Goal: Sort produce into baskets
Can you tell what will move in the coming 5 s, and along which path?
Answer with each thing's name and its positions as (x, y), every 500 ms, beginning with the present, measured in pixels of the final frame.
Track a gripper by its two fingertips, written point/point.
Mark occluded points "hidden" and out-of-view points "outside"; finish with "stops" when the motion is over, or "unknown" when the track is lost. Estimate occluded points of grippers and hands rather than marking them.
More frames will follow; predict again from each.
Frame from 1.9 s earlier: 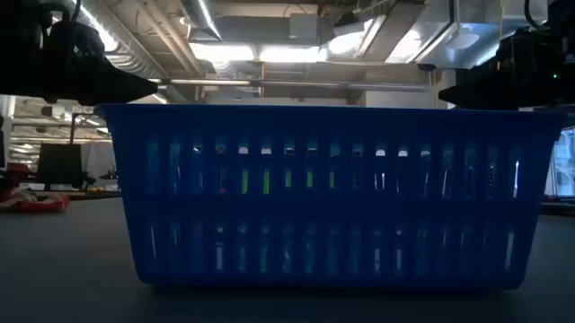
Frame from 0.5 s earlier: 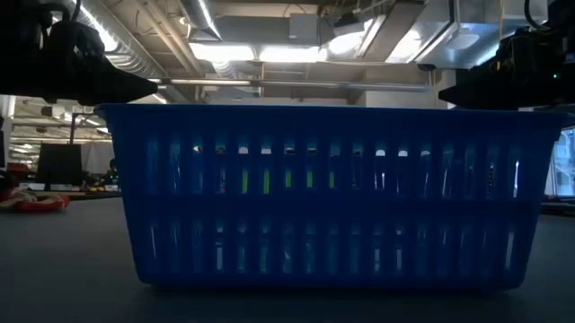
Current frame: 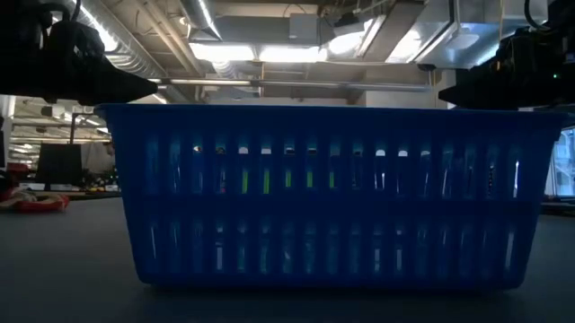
robot's left gripper: (156, 87)/(156, 86) (156, 87)/(156, 86) (156, 87)/(156, 86) (157, 66)/(156, 64) (159, 56)/(159, 55) (175, 67)/(175, 66) stops
robot's right gripper: (440, 93)/(440, 94) (440, 92)/(440, 93) (440, 94)/(440, 94) (444, 69)/(444, 70) (437, 82)/(438, 82) (410, 110)/(411, 110) (399, 151)/(399, 151) (401, 180)/(408, 180) (408, 203)/(414, 202) (409, 202)/(411, 202) (402, 199)/(403, 199)

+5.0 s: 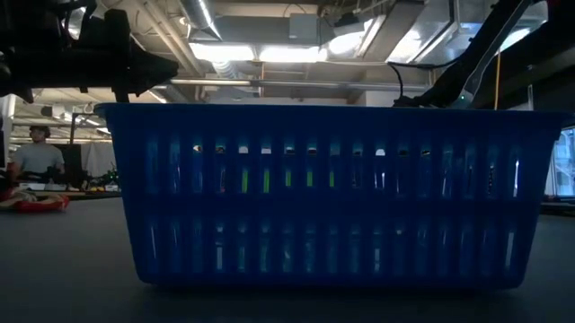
robot's right gripper: (402, 199)/(403, 199) (353, 157)/(354, 157) (317, 133)/(318, 133) (308, 157)/(309, 158) (308, 171)/(309, 171) (310, 173)/(311, 173) (309, 173)/(314, 174) (326, 143)/(331, 142) (387, 157)/(391, 156) (433, 175)/(443, 172) (449, 178)/(461, 174)

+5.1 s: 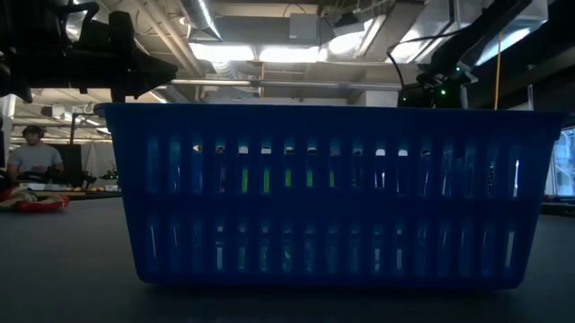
robot's right gripper: (455, 182)/(467, 177) (454, 194)/(467, 190) (457, 200)/(467, 197) (463, 204)/(470, 200) (465, 203)/(466, 202) (427, 193)/(428, 193) (341, 154)/(342, 155) (307, 145)/(308, 146) (308, 169)/(309, 169) (307, 164)/(313, 166) (354, 129)/(360, 128)

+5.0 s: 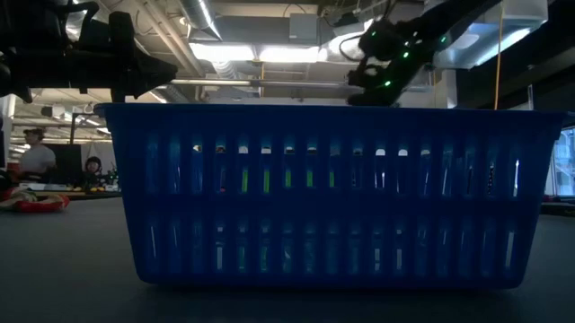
robot's right gripper: (354, 129)/(360, 128) (406, 149)/(413, 147) (427, 183)/(439, 178) (432, 200)/(441, 196) (434, 203)/(438, 201) (406, 178)/(409, 177) (351, 149)/(352, 152) (317, 121)/(316, 125) (304, 140)/(303, 142) (309, 182)/(308, 183) (309, 178)/(307, 181)

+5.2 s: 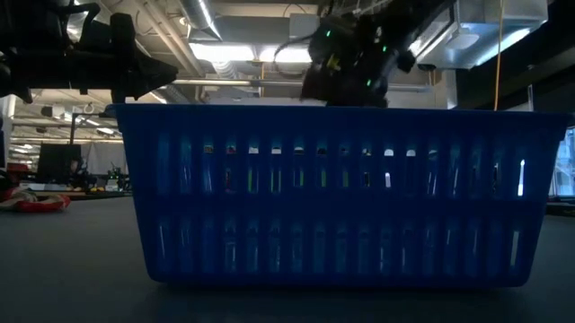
robot's right gripper: (319, 154)/(316, 159) (372, 128)/(370, 133) (417, 149)/(418, 148) (461, 170)/(462, 166) (477, 187)/(476, 181) (492, 200)/(486, 193) (496, 201)/(488, 195) (492, 205)/(484, 199) (492, 200)/(491, 199) (465, 192)/(465, 192) (413, 170)/(413, 170)

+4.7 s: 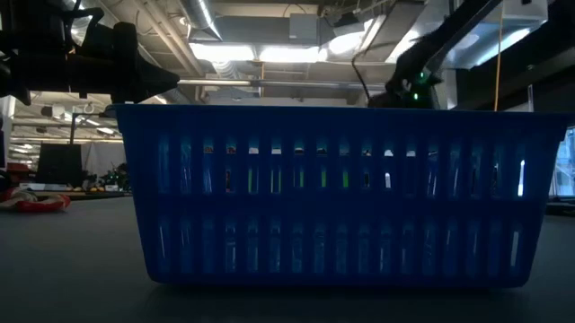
robot's left gripper: (177, 82)/(179, 77) (177, 82)/(179, 77) (177, 81)/(179, 76) (181, 93)/(183, 90) (196, 103)/(197, 99) (197, 109)/(198, 105) (196, 110)/(198, 106) (196, 114)/(198, 110) stops
robot's right gripper: (446, 182)/(446, 182) (389, 163)/(389, 163) (334, 136)/(334, 136) (306, 124)/(306, 124) (309, 140)/(309, 140) (310, 138)/(309, 140) (373, 119)/(370, 119) (414, 136)/(413, 134) (439, 149)/(442, 146) (453, 179)/(455, 175) (466, 199)/(467, 194)

